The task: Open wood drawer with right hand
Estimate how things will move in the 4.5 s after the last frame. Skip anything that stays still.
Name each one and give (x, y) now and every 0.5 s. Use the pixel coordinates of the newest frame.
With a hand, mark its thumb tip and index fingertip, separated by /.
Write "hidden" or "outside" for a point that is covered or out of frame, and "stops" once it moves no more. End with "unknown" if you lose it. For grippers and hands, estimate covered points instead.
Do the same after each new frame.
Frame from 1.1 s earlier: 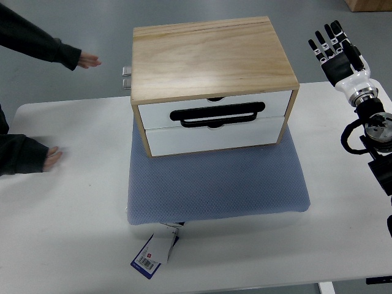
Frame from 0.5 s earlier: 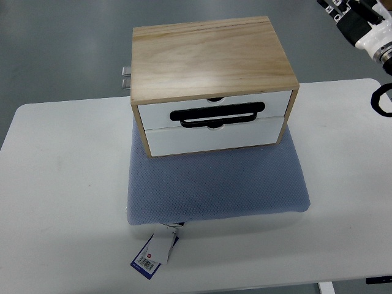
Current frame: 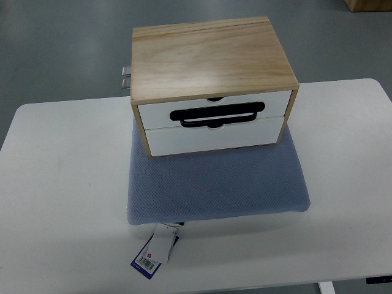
white-fronted wooden drawer with black handle: (215, 109) (215, 109) (215, 109) (215, 110) (218, 117) (220, 124) (221, 129) stops
right robot hand: outside outside outside (219, 154)/(196, 115) (224, 170)/(196, 134) (229, 185)/(194, 150) (232, 192)/(190, 156) (259, 155)/(220, 125) (324, 50)/(303, 41) (353, 7)/(342, 0)

